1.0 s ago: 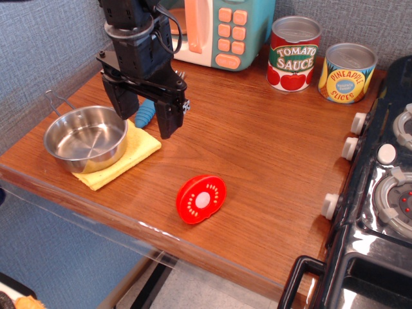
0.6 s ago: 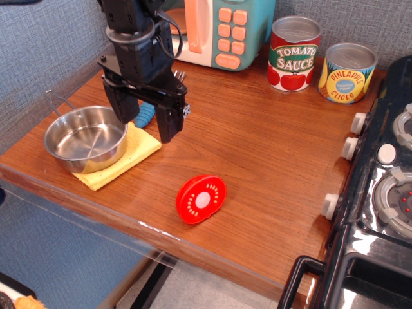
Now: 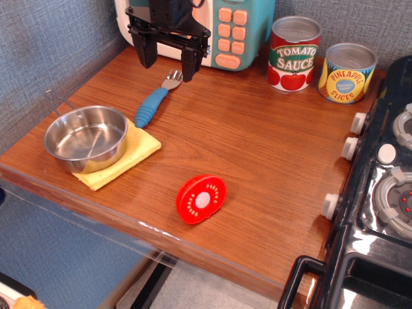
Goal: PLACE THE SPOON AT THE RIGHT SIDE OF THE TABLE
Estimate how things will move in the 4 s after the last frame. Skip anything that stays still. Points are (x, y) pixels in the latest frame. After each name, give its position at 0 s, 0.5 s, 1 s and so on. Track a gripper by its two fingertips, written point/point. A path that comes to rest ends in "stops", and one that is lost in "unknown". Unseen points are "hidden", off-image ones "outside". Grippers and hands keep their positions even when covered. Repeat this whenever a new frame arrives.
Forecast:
blue-handled fork: (158, 98) (158, 98) (158, 98) (159, 92) (173, 64) (250, 83) (291, 127) (282, 140) (281, 143)
black robot gripper: (147, 66)/(189, 80) (138, 85)/(177, 95) (132, 106)/(171, 112) (140, 107)/(162, 110) (154, 79)/(178, 80) (232, 94)/(256, 98) (274, 143)/(299, 150) (262, 154)/(294, 162) (259, 131)/(306, 145)

